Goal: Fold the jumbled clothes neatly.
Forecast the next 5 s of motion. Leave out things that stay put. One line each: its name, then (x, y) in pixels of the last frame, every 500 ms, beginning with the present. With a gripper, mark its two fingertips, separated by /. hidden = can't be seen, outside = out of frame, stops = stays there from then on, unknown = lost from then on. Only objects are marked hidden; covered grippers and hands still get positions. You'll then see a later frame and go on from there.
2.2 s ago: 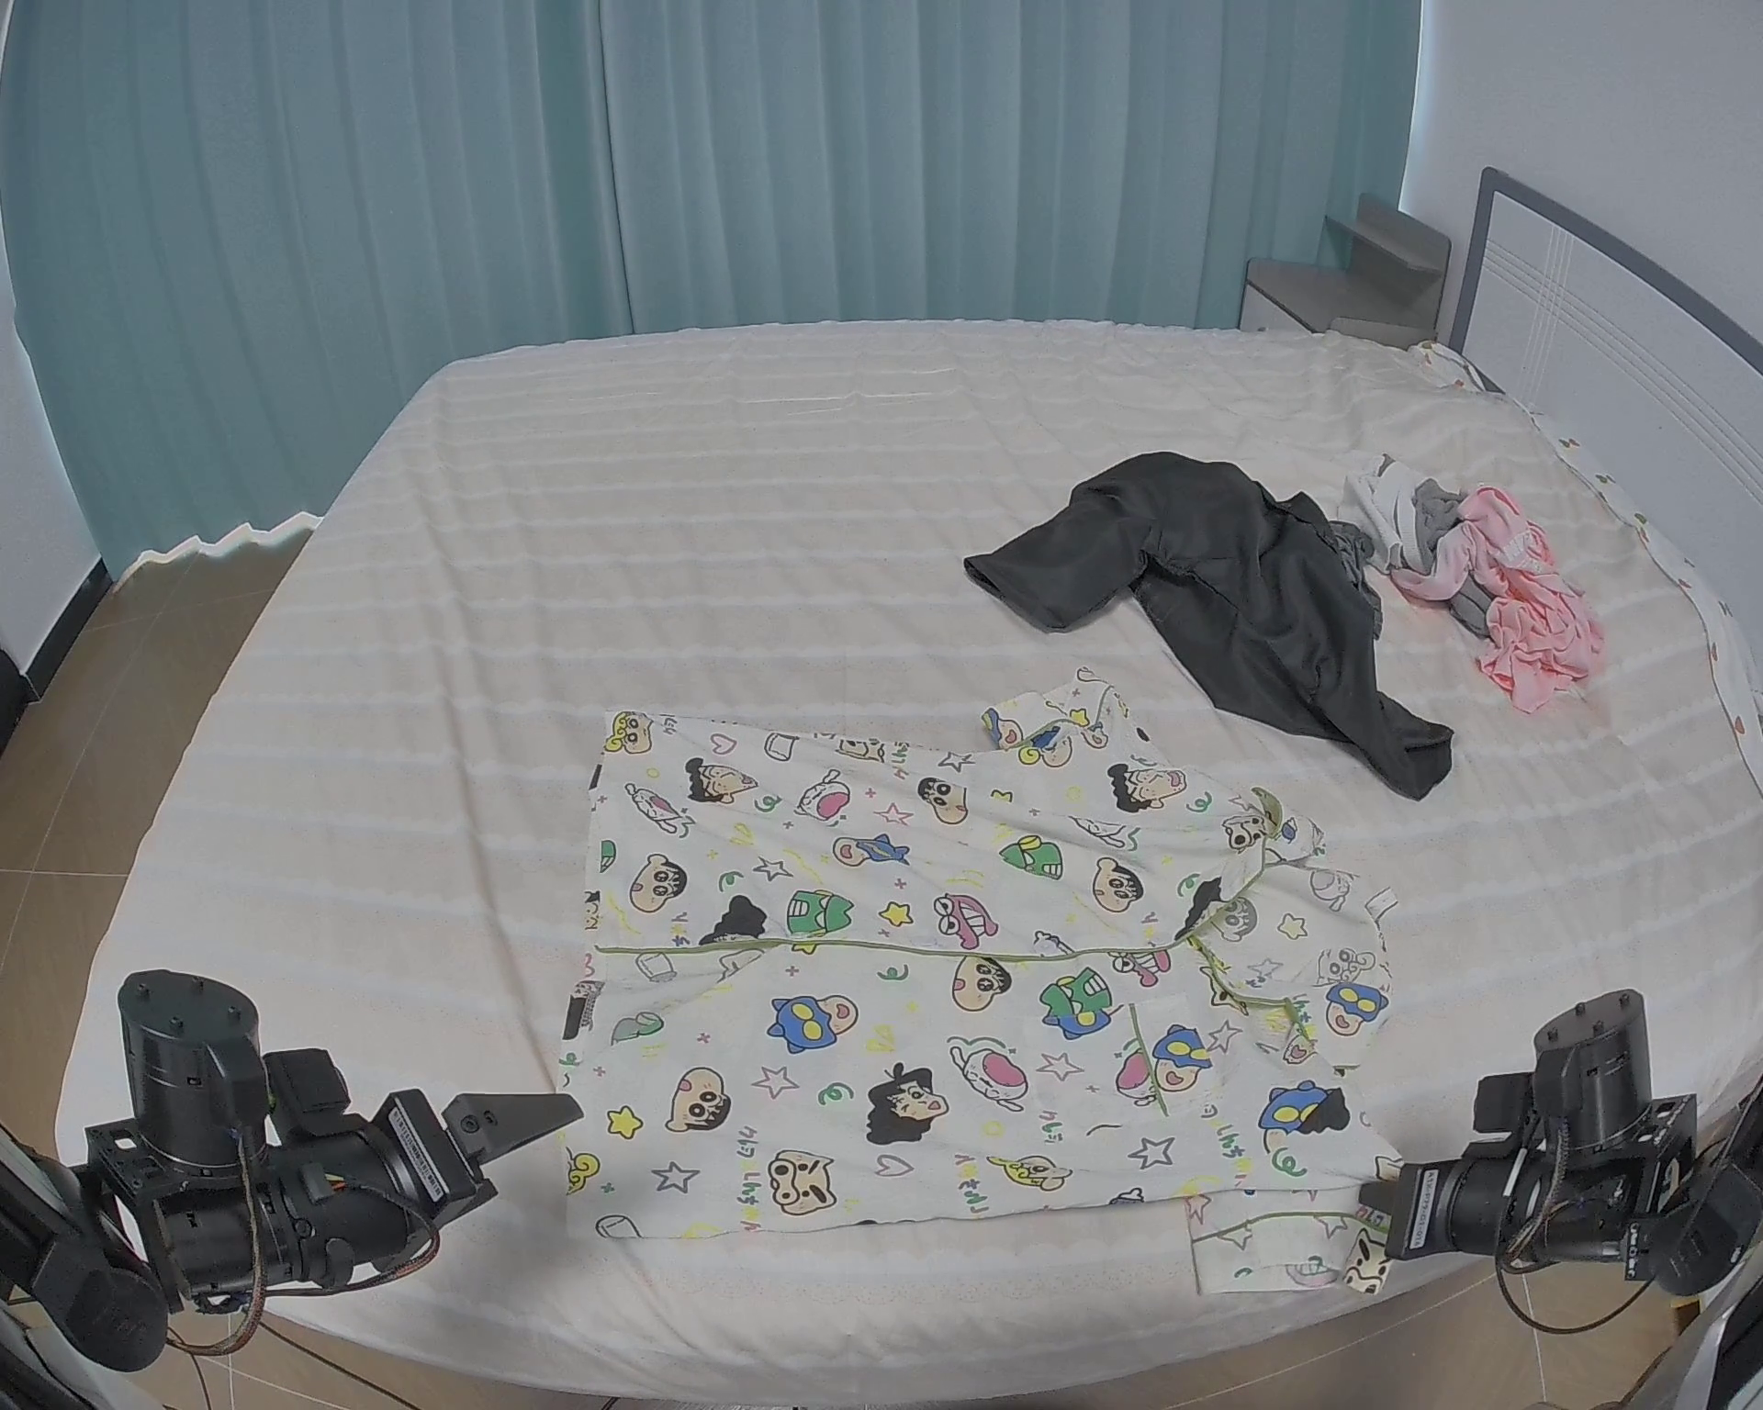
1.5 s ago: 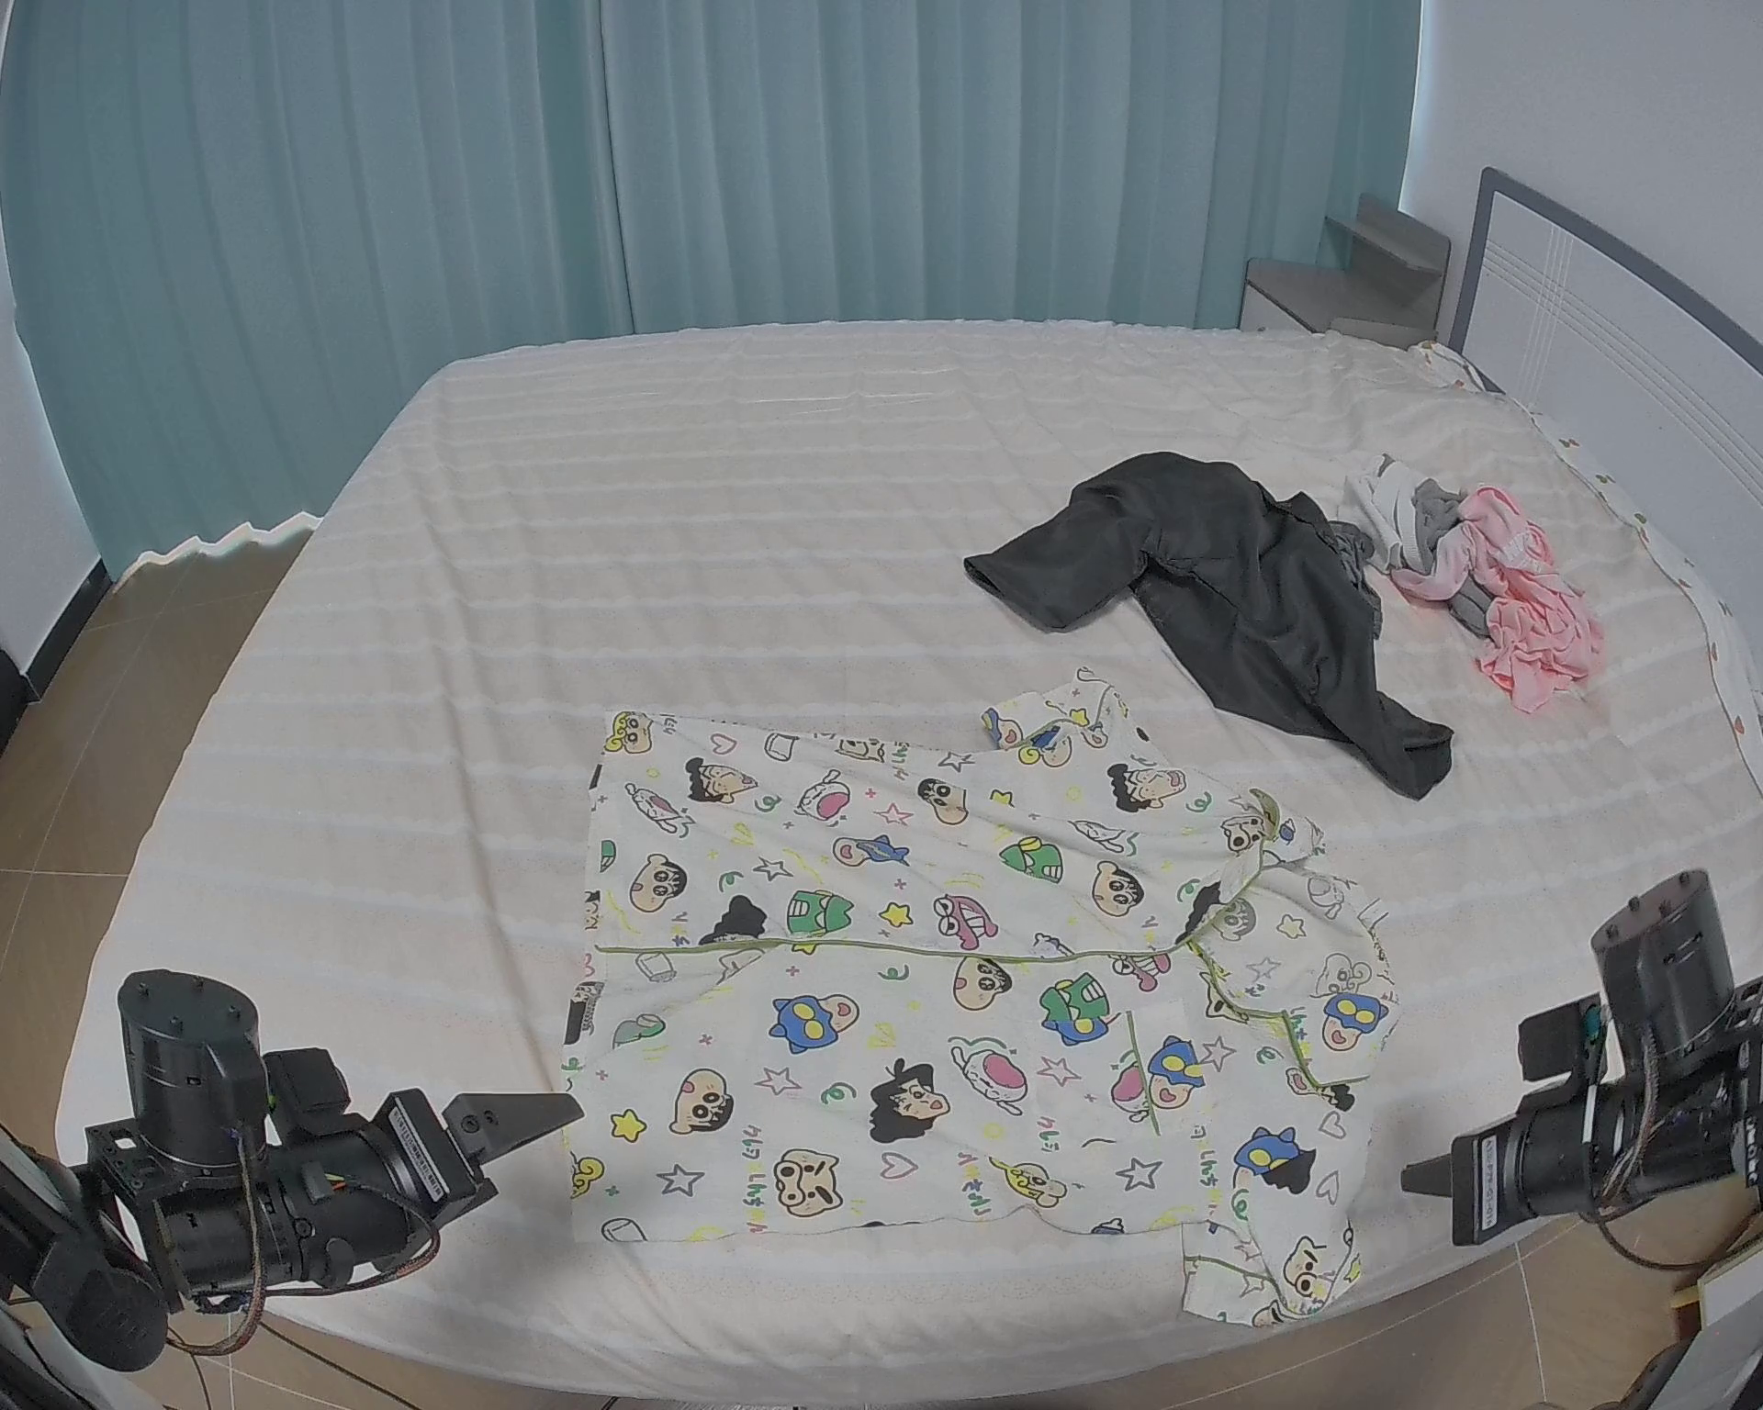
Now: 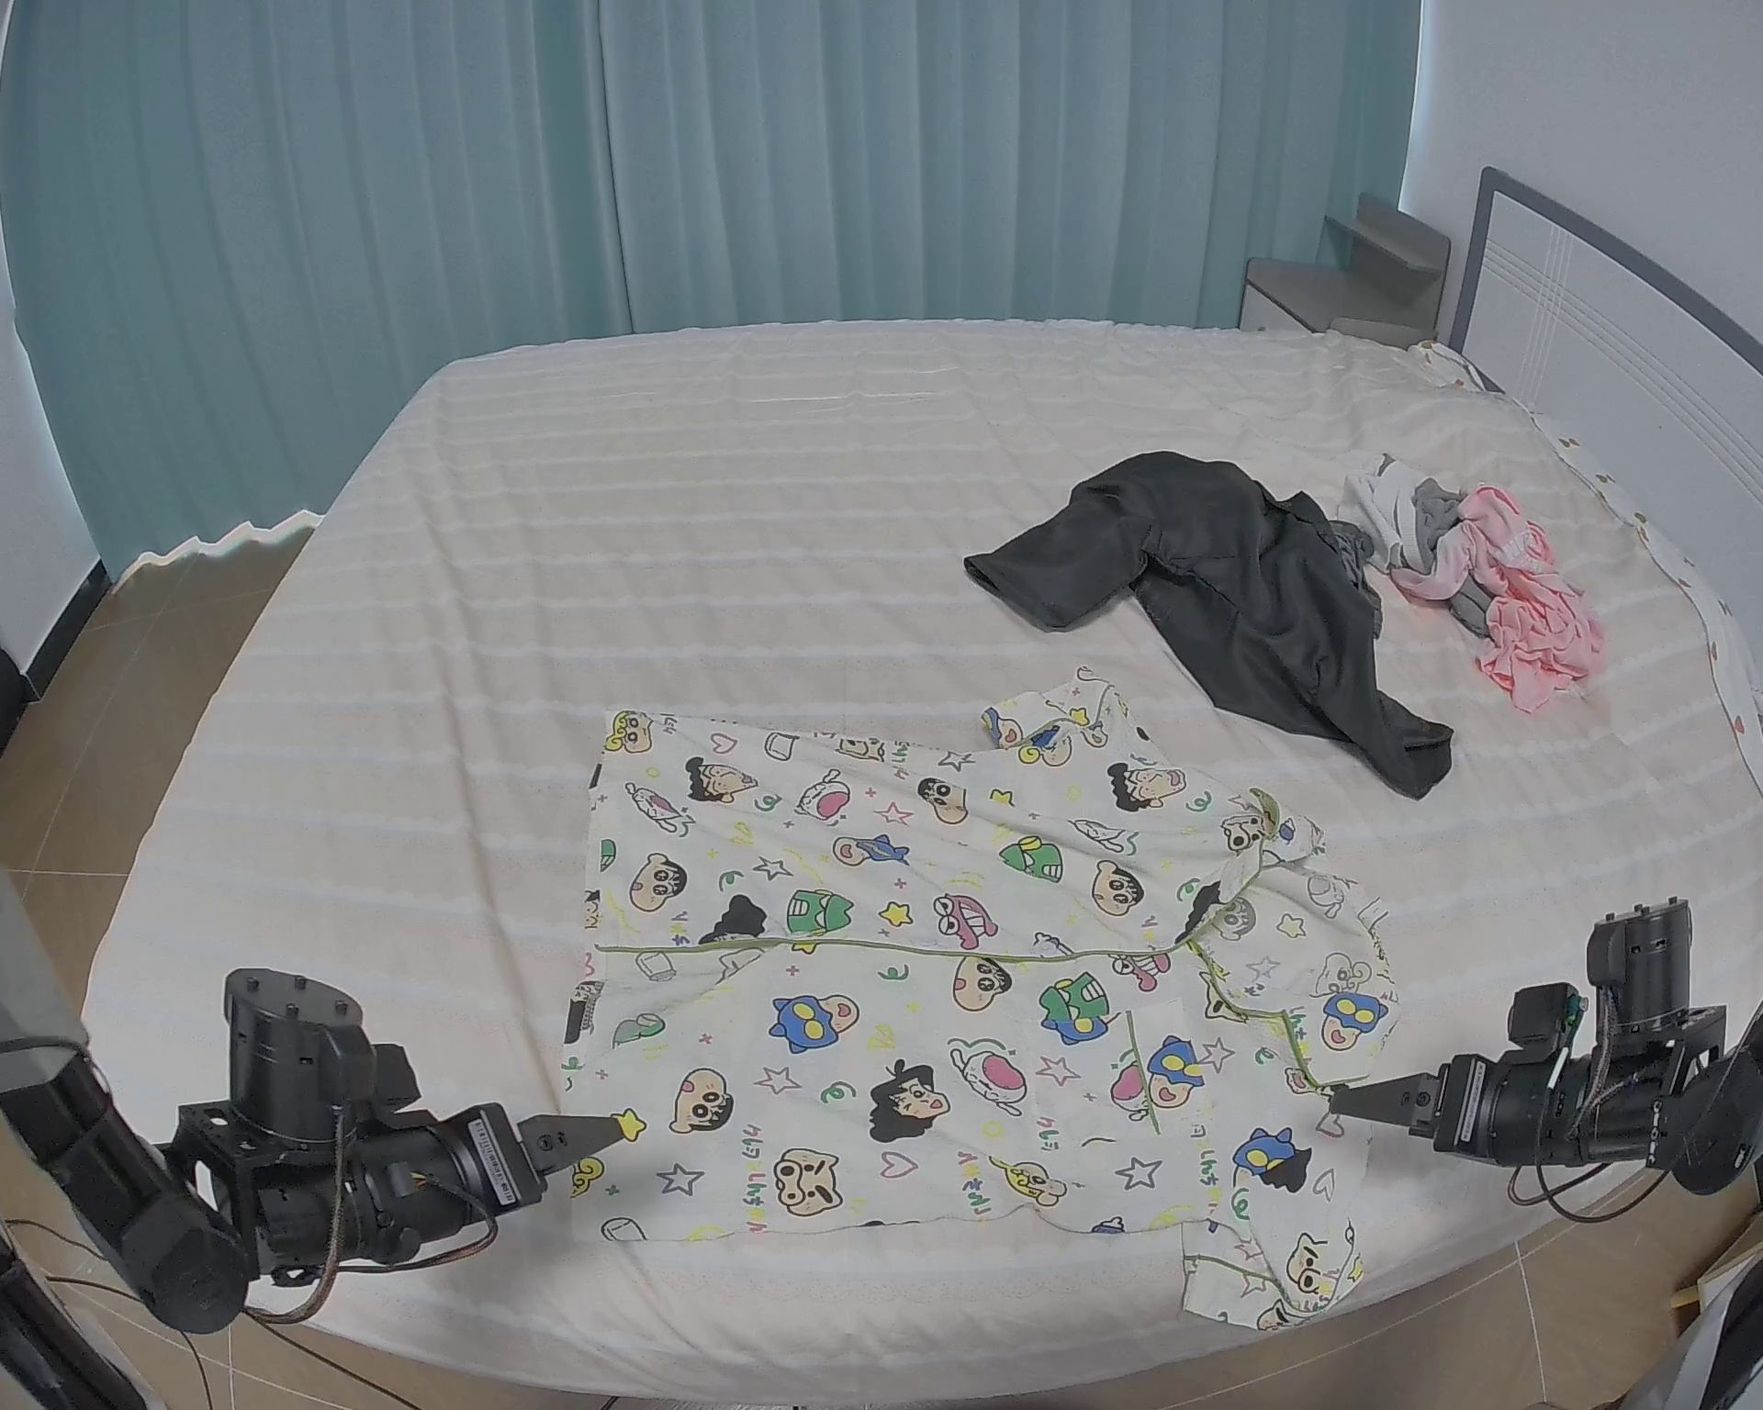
white cartoon-print pajama shirt: (975, 989) (975, 989) (969, 990) (962, 992) (954, 994) (946, 995) (939, 996) stops
robot's left gripper: (505, 1168)/(610, 1124) (557, 1155)/(664, 1136) (588, 1165)/(687, 1152) (584, 1169)/(588, 1168) (491, 1174)/(496, 1174) (465, 1146)/(470, 1146) (496, 1118)/(500, 1117) (500, 1115)/(504, 1114) (500, 1114)/(505, 1113) (489, 1092)/(494, 1091) (489, 1100)/(493, 1099)
robot's right gripper: (1334, 1089)/(1412, 1112) (1331, 1124)/(1406, 1142) (1331, 1128)/(1406, 1147) (1330, 1131)/(1405, 1149) (1332, 1130)/(1408, 1148) (1314, 1211)/(1403, 1188) (1257, 1281)/(1338, 1204) (1260, 1294)/(1276, 1275) (1271, 1304)/(1274, 1300) (1303, 1313)/(1306, 1310) (1317, 1342)/(1327, 1335)

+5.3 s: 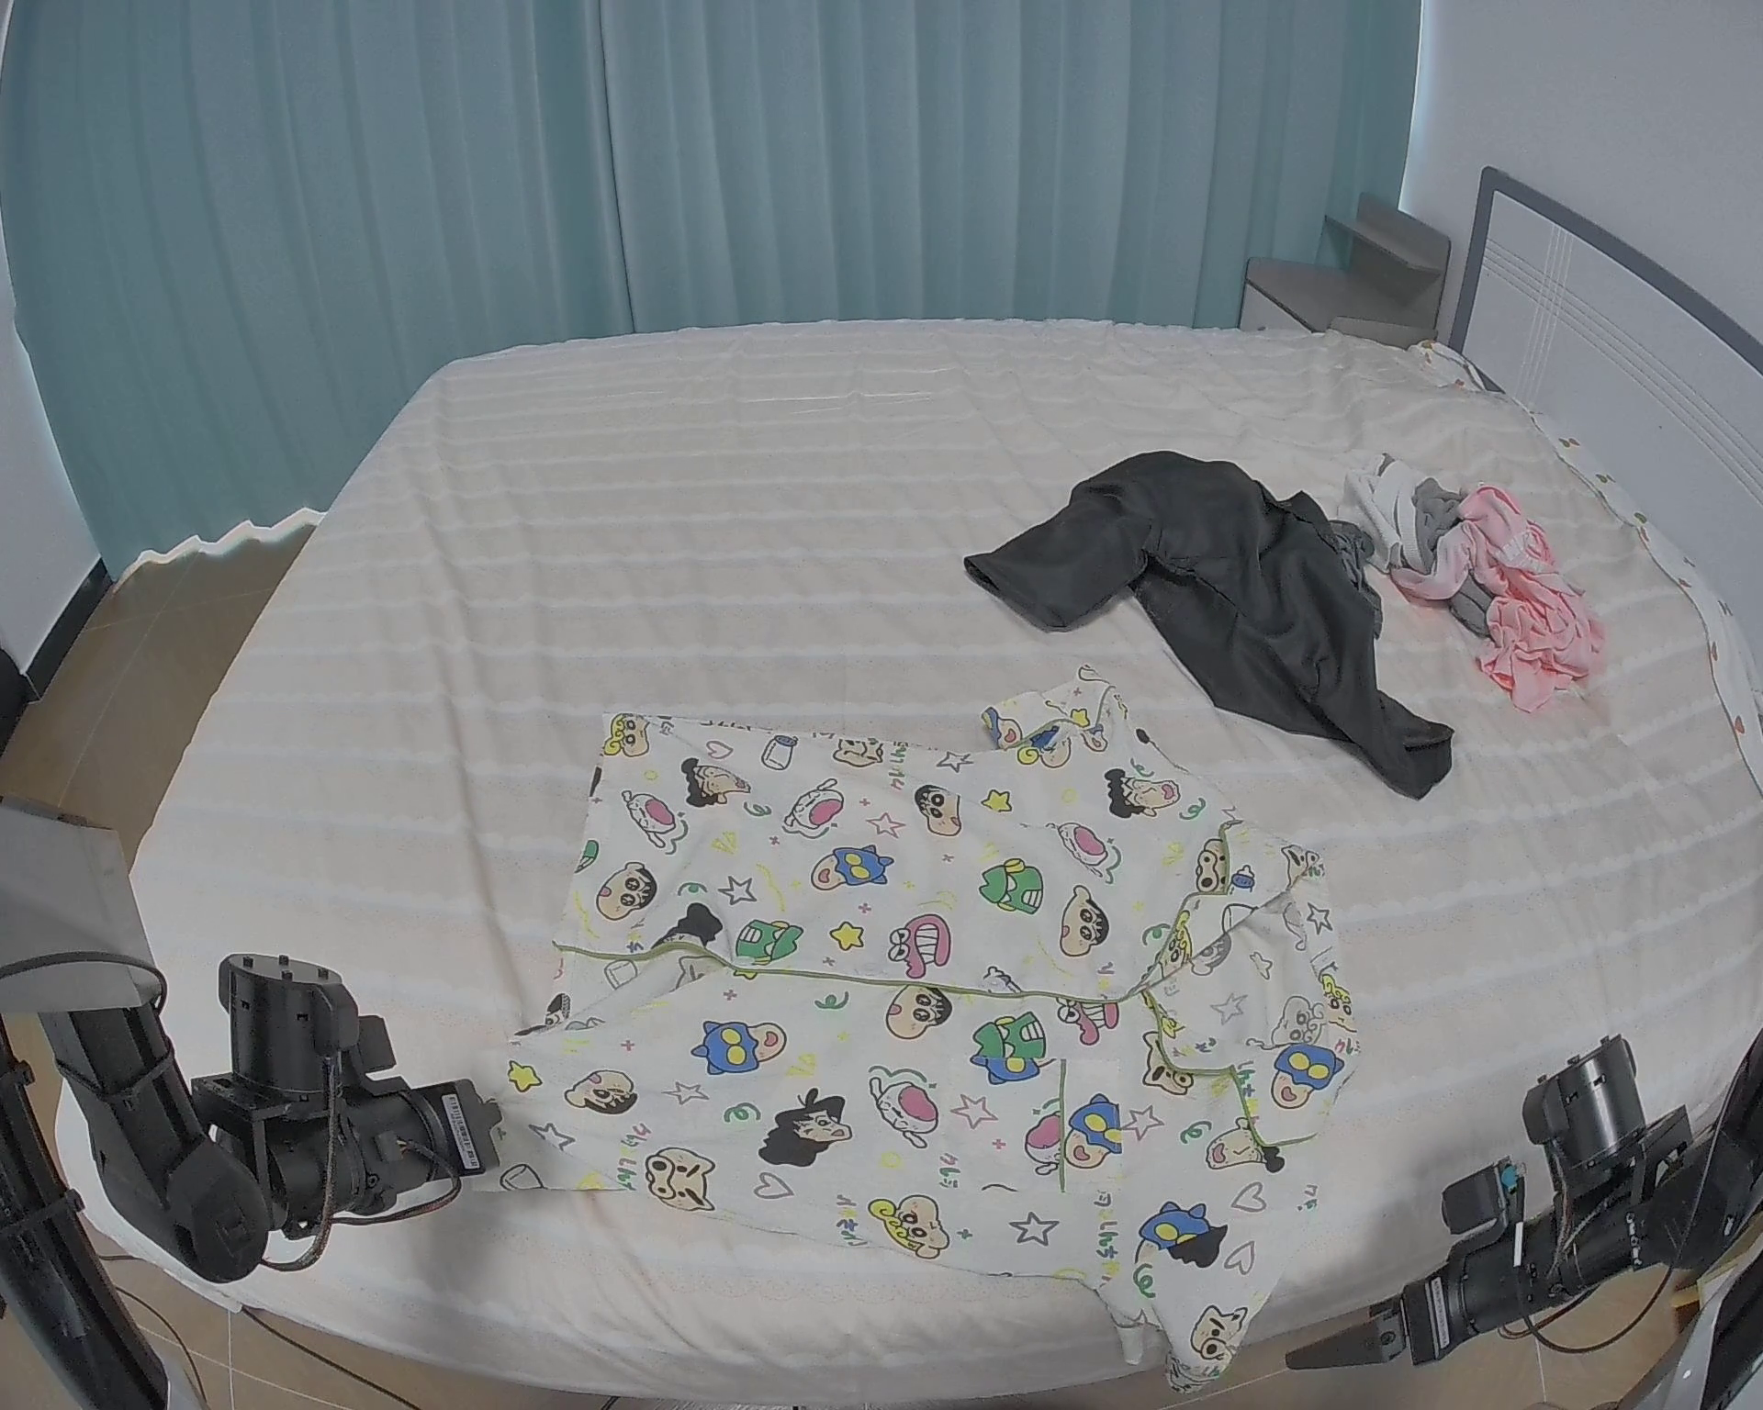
white cartoon-print pajama shirt: (931, 1002) (931, 1002) (931, 1002) (931, 1002) (931, 1002) (931, 1002) (932, 1002) (934, 1000) (939, 997) (942, 997) (943, 1038)
robot's left gripper: (488, 1107)/(492, 1106) (478, 1103)/(482, 1102) (443, 1132)/(524, 1118) (425, 1091)/(509, 1032) (427, 1071)/(501, 1003) (428, 1078)/(502, 1010) (428, 1079)/(502, 1010) (427, 1079)/(501, 1010) (427, 1079)/(502, 1011) (427, 1080)/(502, 1012) (454, 1076)/(522, 998)
robot's right gripper: (1288, 1349)/(1370, 1303) (1333, 1111)/(1414, 1126) (1328, 922)/(1406, 970) (1309, 874)/(1384, 923) (1328, 919)/(1332, 923) (1307, 884)/(1366, 950) (1315, 908)/(1318, 912) (1354, 876)/(1356, 879) (1384, 861)/(1386, 864) (1380, 804)/(1437, 877) (1295, 710)/(1365, 791)

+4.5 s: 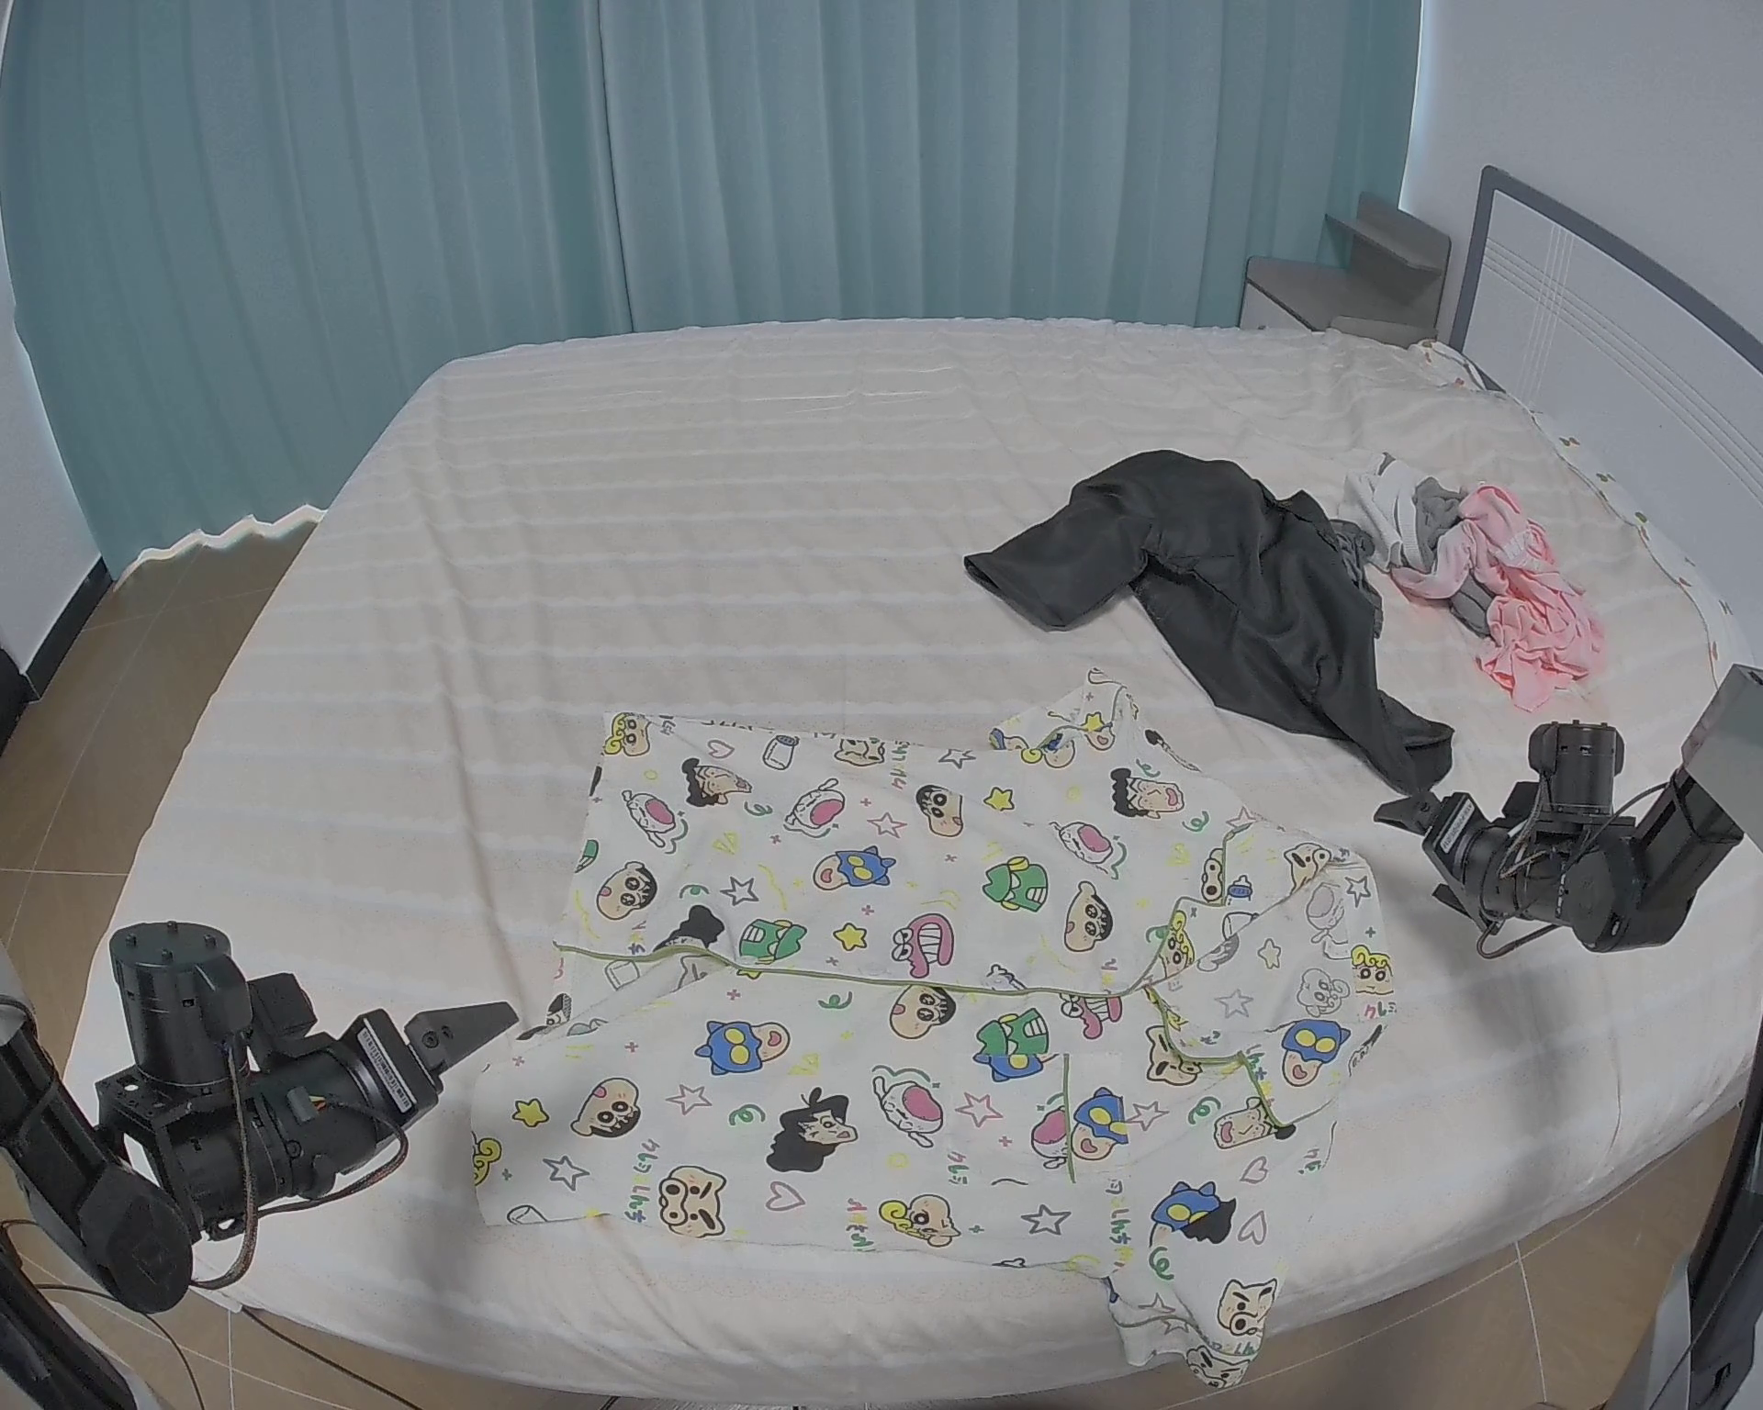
white cartoon-print pajama shirt: (942, 997) (943, 1038) (944, 1080) (945, 1113) (945, 1116) (945, 1118) (945, 1118) (950, 1101) (950, 1104) (950, 1102) (947, 1034)
robot's left gripper: (427, 1080)/(502, 1012) (454, 1076)/(522, 998) (457, 1069)/(523, 990) (457, 1069)/(523, 990) (455, 1070)/(521, 991) (456, 1074)/(523, 995) (457, 1076)/(525, 997) (459, 1079)/(527, 1001) (459, 1079)/(527, 1001) (467, 1085)/(537, 1010) (481, 1109)/(564, 1045)
robot's right gripper: (1380, 804)/(1437, 877) (1295, 710)/(1365, 791) (1191, 653)/(1271, 741) (1142, 660)/(1232, 735) (1124, 682)/(1221, 739) (1096, 743)/(1192, 792) (1142, 794)/(1147, 796) (1179, 706)/(1183, 708) (1166, 668)/(1235, 721) (1211, 686)/(1297, 757) (1269, 800)/(1359, 866)

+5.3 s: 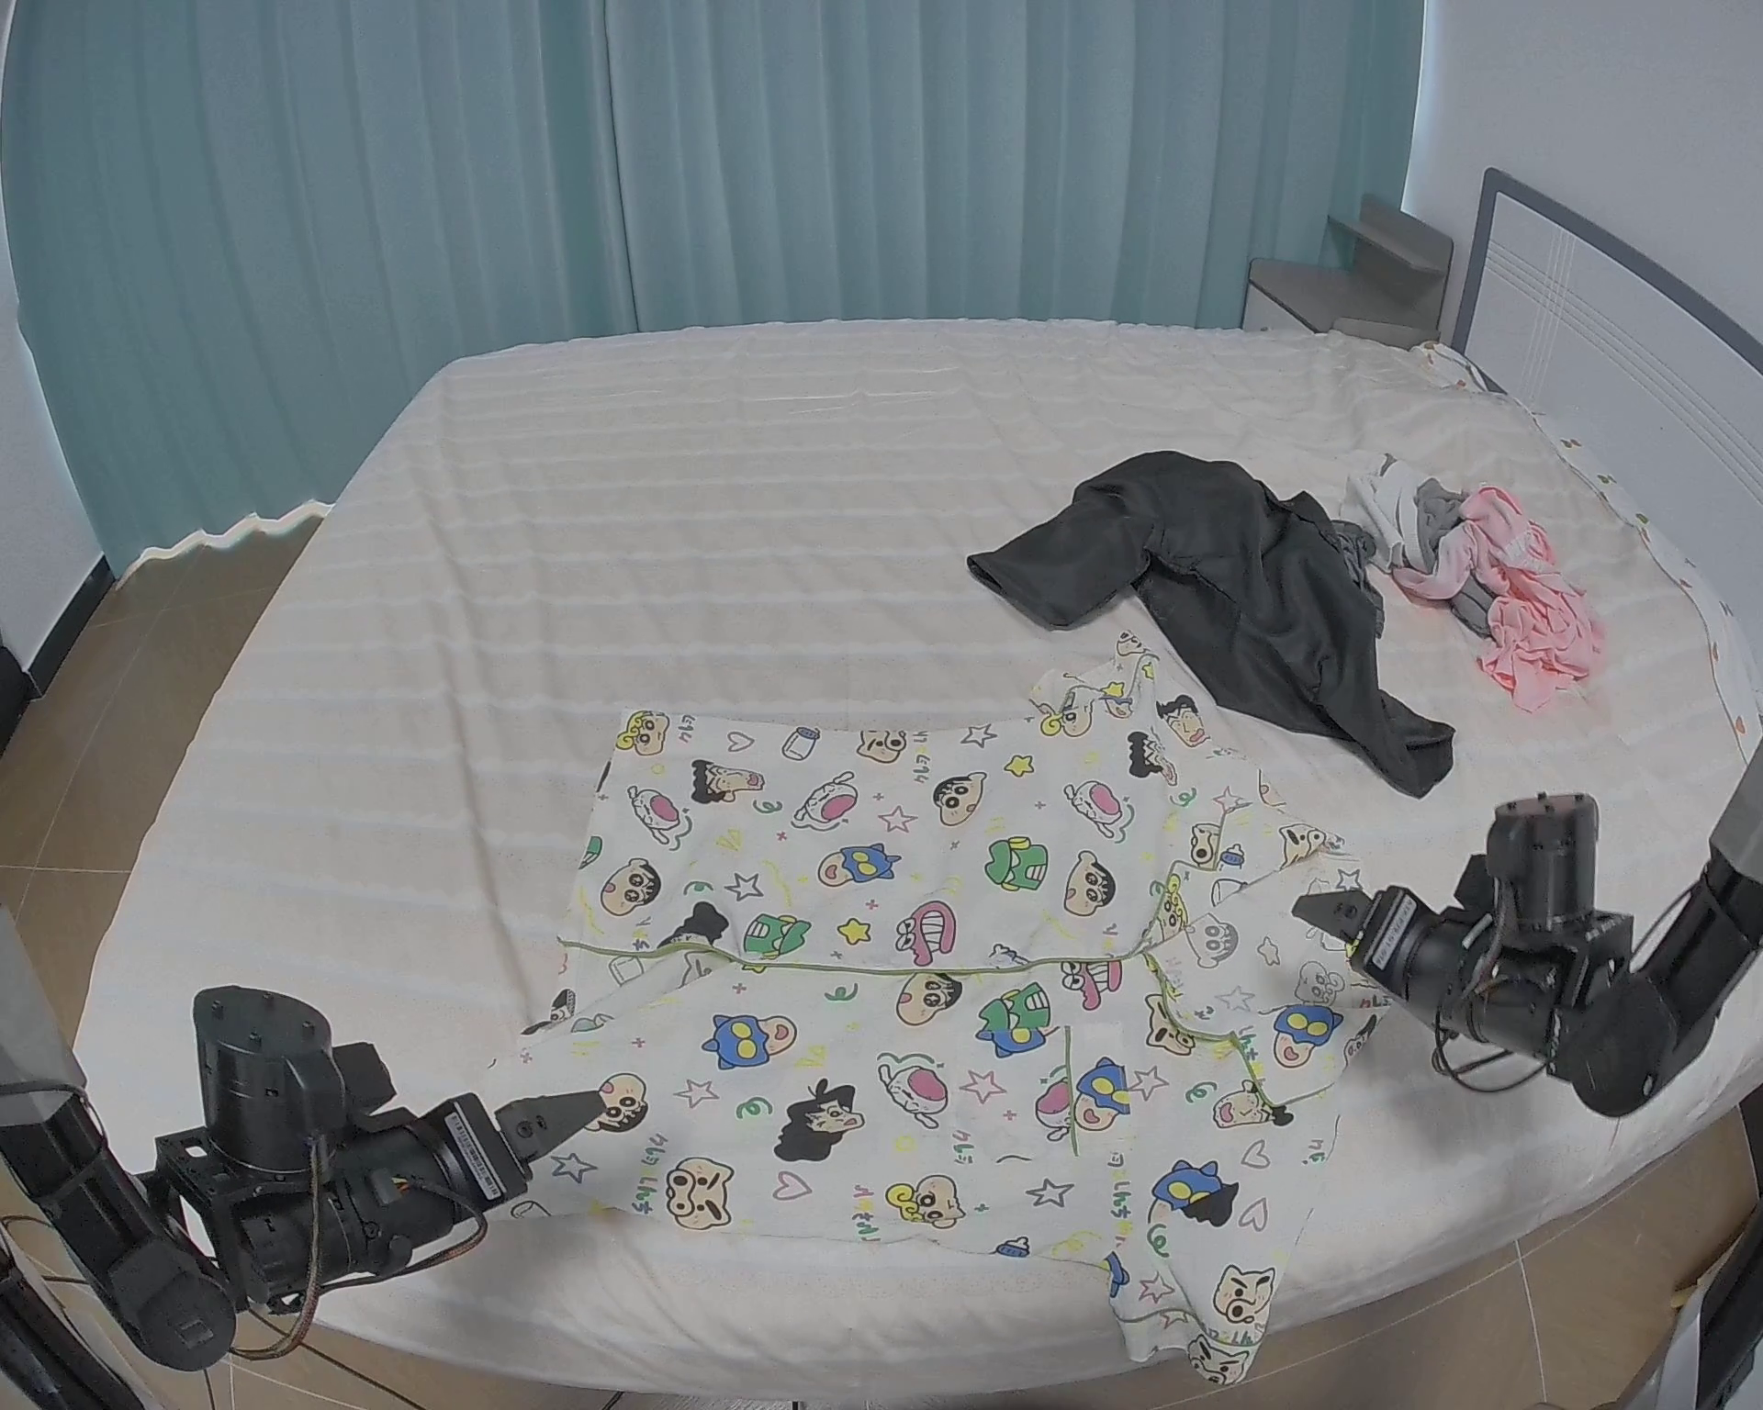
robot's left gripper: (493, 1152)/(590, 1098) (507, 1216)/(626, 1169) (526, 1204)/(645, 1156) (528, 1176)/(635, 1126) (559, 1171)/(564, 1169) (543, 1116)/(548, 1113) (532, 1078)/(537, 1075) (535, 1080)/(540, 1077) (527, 1129)/(533, 1128) (545, 1188)/(551, 1188) (533, 1229)/(539, 1229)
robot's right gripper: (1301, 890)/(1383, 957) (1317, 1009)/(1383, 1075) (1308, 1014)/(1376, 1079) (1285, 1038)/(1355, 1101) (1271, 1141)/(1360, 1182) (1207, 1242)/(1316, 1234) (1181, 1286)/(1289, 1254) (1191, 1307)/(1242, 1290) (1232, 1306)/(1238, 1304) (1265, 1306)/(1270, 1304) (1289, 1325)/(1294, 1323)

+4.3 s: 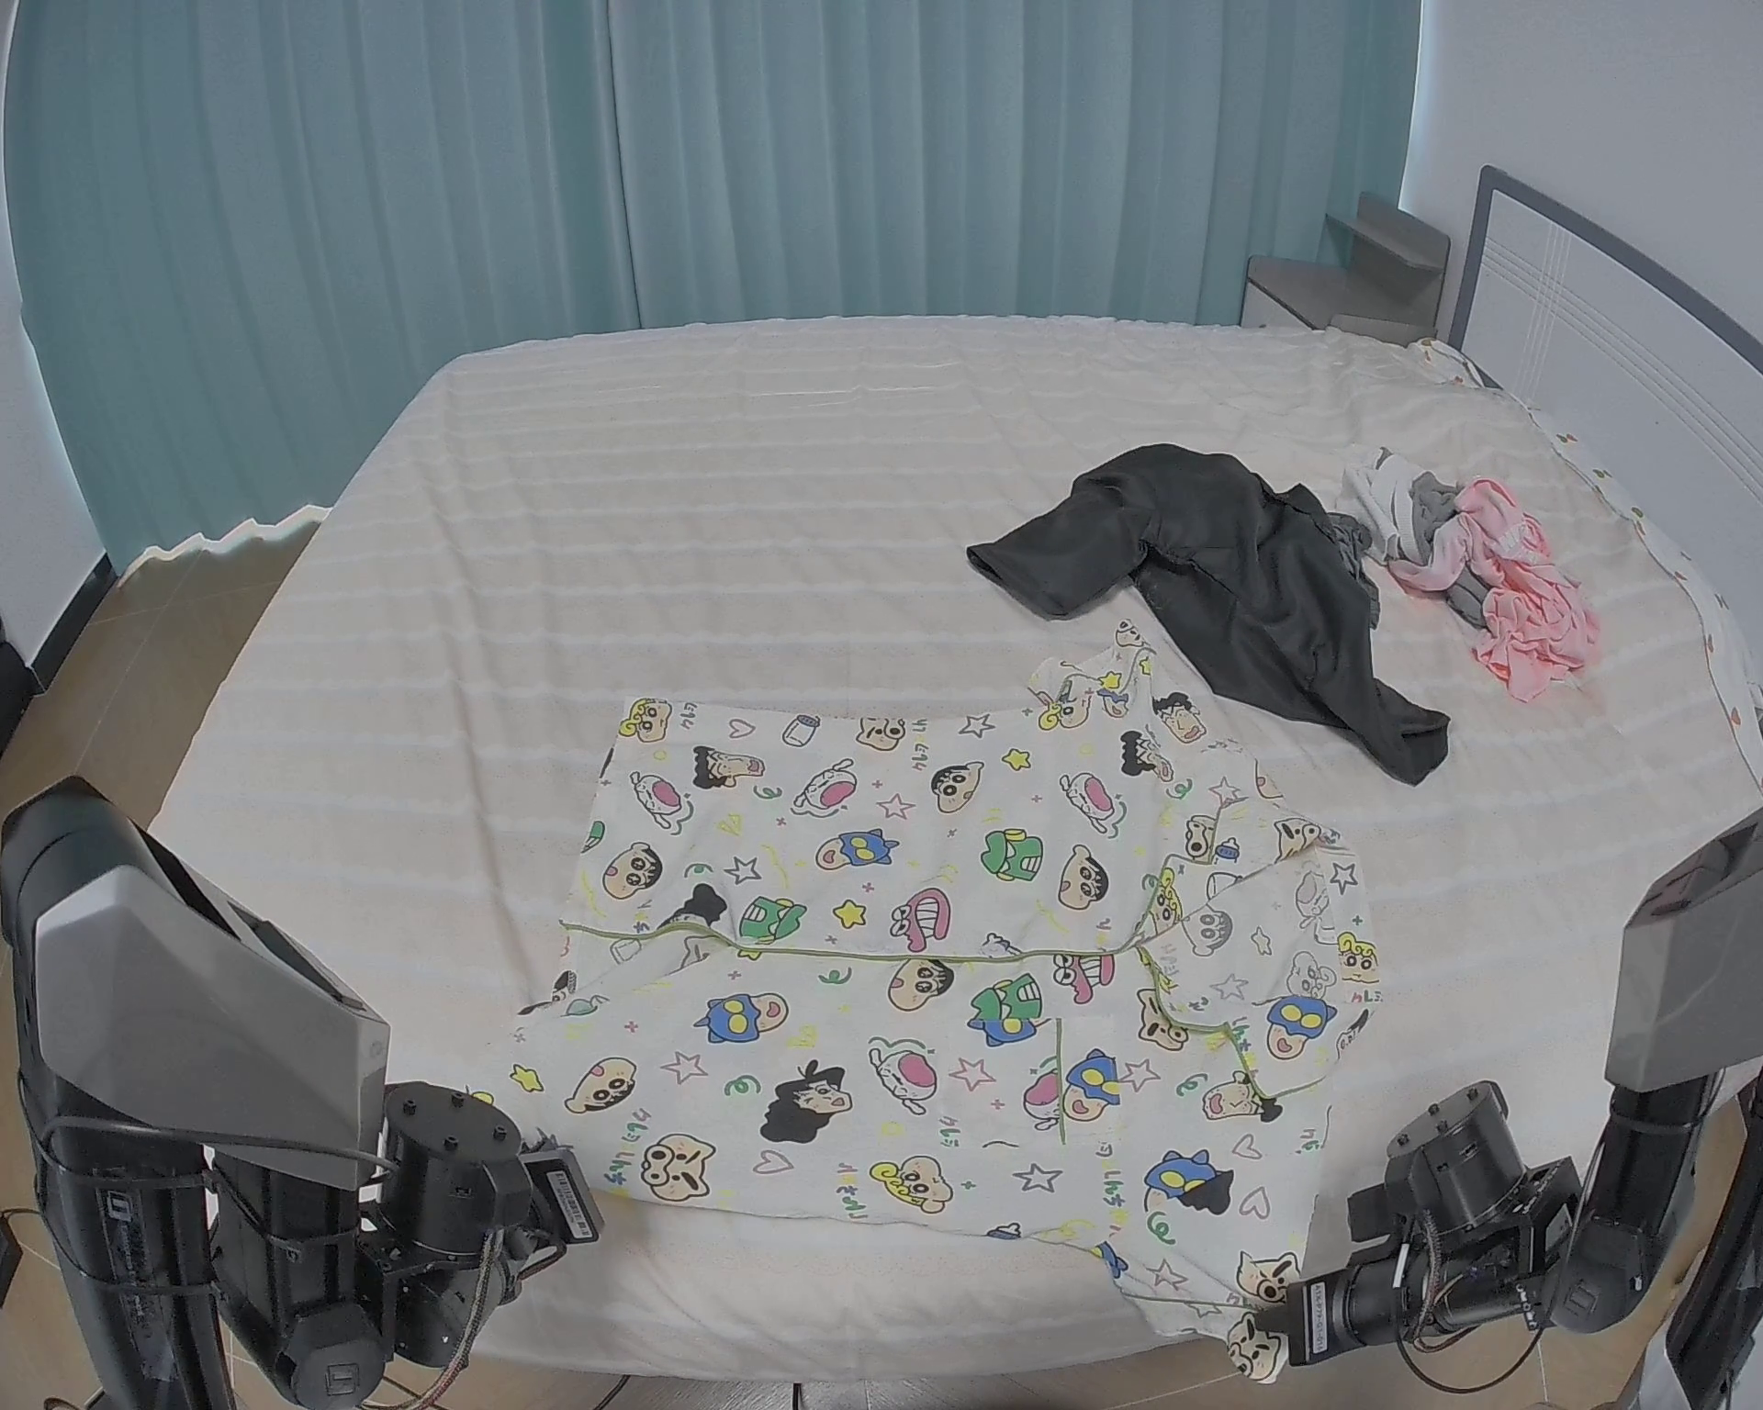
white cartoon-print pajama shirt: (939, 972) (932, 1001) (925, 1033) (917, 1068) (926, 1035) (934, 1001) (942, 967) stops
robot's left gripper: (536, 1146)/(541, 1145) (539, 1214)/(545, 1214) (517, 1277)/(523, 1278) (508, 1308)/(514, 1309) (541, 1186)/(548, 1185) (548, 1023)/(554, 1021) (580, 978)/(585, 975) (521, 984)/(620, 912) (484, 955)/(554, 841) (475, 1168)/(473, 1024) (444, 1252)/(402, 1124)
robot's right gripper: (1257, 1310)/(1263, 1308) (1281, 1317)/(1286, 1316) (1301, 1348)/(1306, 1346) (1318, 1376)/(1323, 1374) (1328, 1292)/(1334, 1291) (1336, 1110)/(1341, 1111) (1304, 1031)/(1308, 1032) (1269, 1004)/(1352, 1045) (1318, 933)/(1376, 1017) (1252, 952)/(1310, 1044) (1197, 970)/(1267, 1047)

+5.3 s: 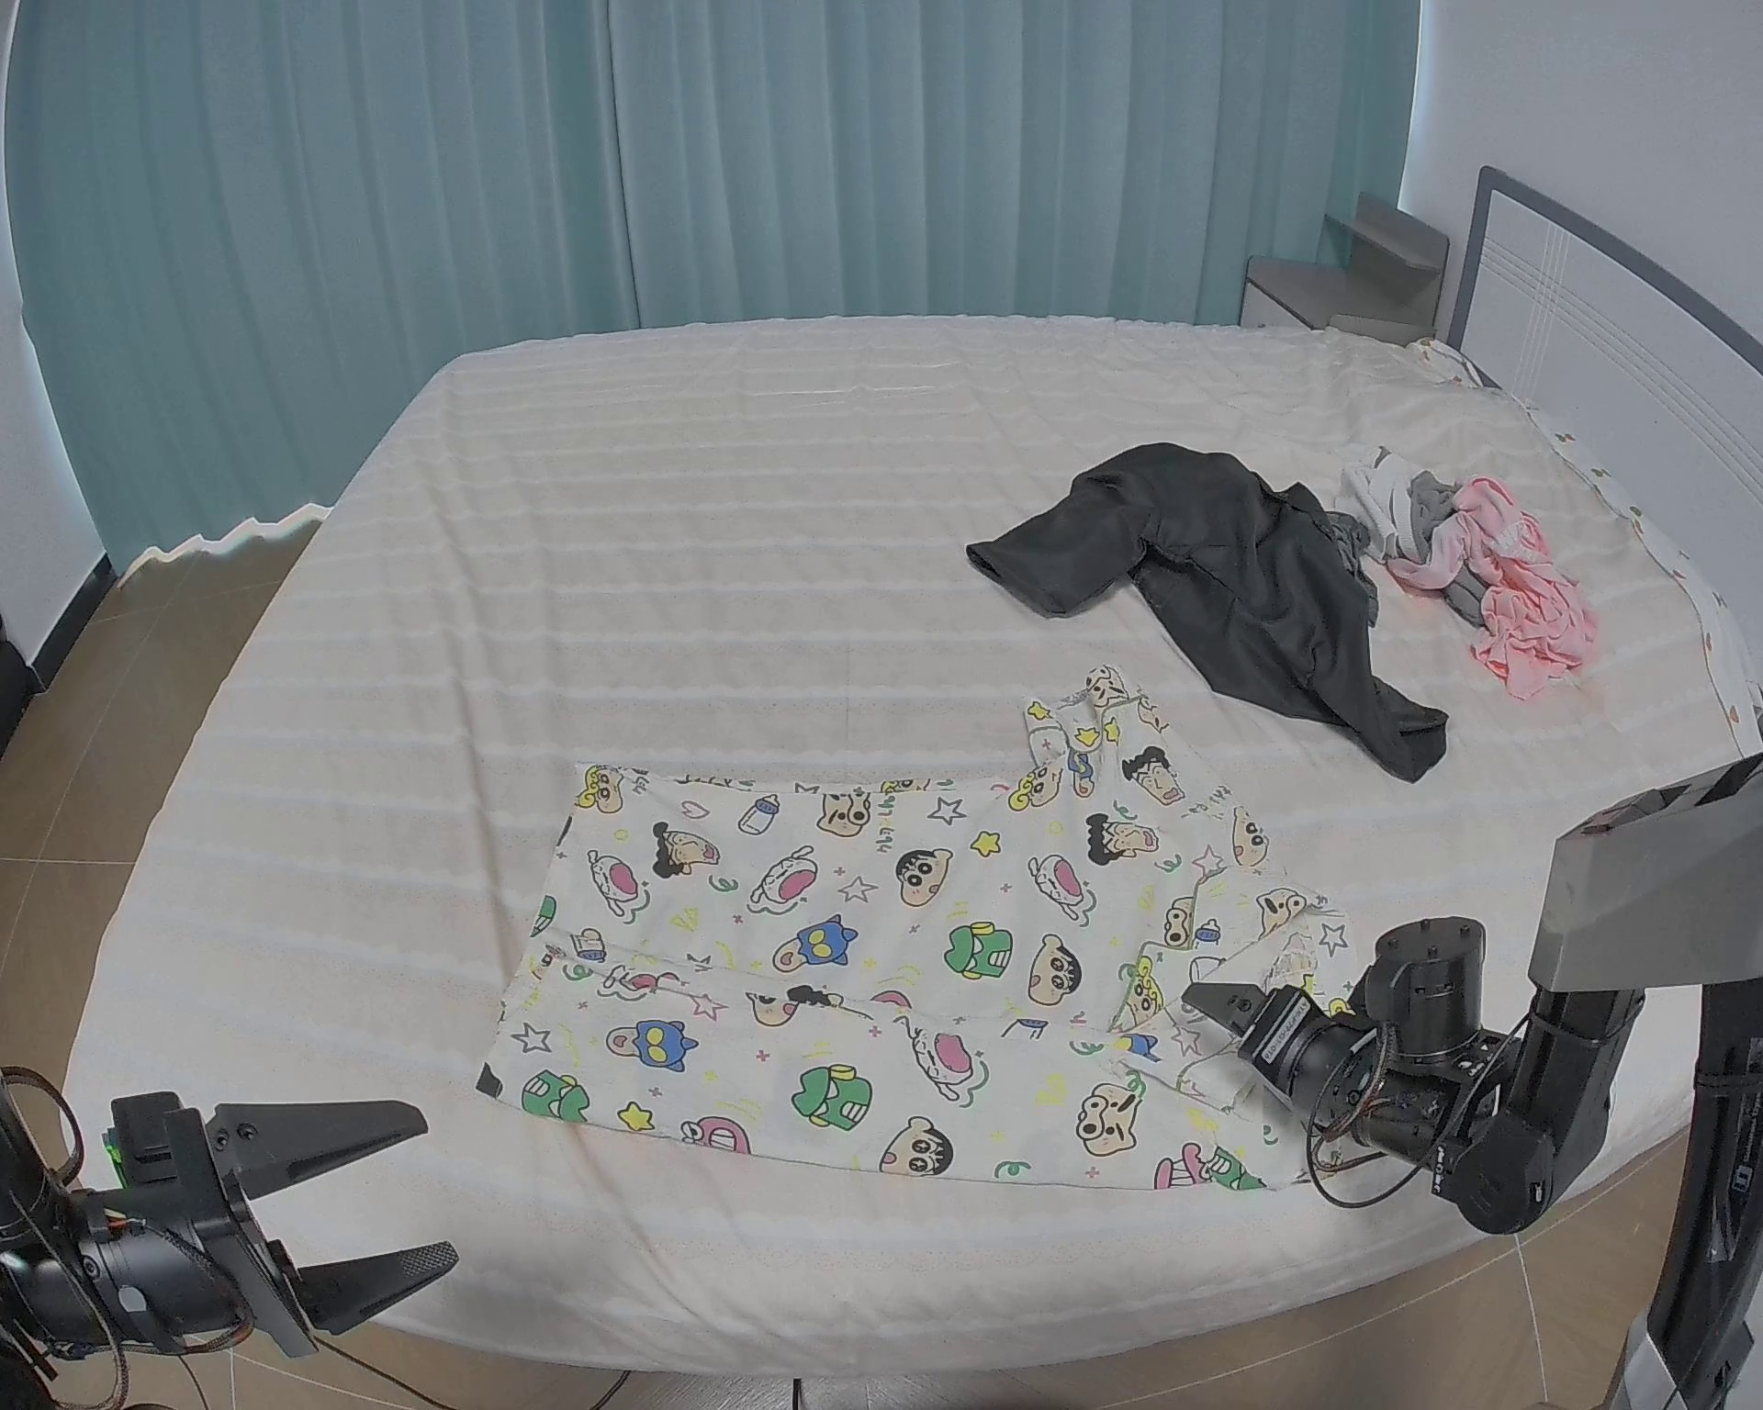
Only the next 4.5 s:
robot's right gripper: (1191, 979)/(1261, 1053) (1224, 958)/(1301, 1024) (1199, 942)/(1274, 1010) (1242, 998)/(1247, 1003) (1258, 990)/(1262, 993) (1248, 910)/(1252, 914) (1257, 909)/(1262, 912) (1250, 1006)/(1255, 1010) (1257, 1060)/(1262, 1063) (1229, 1120)/(1286, 1154)

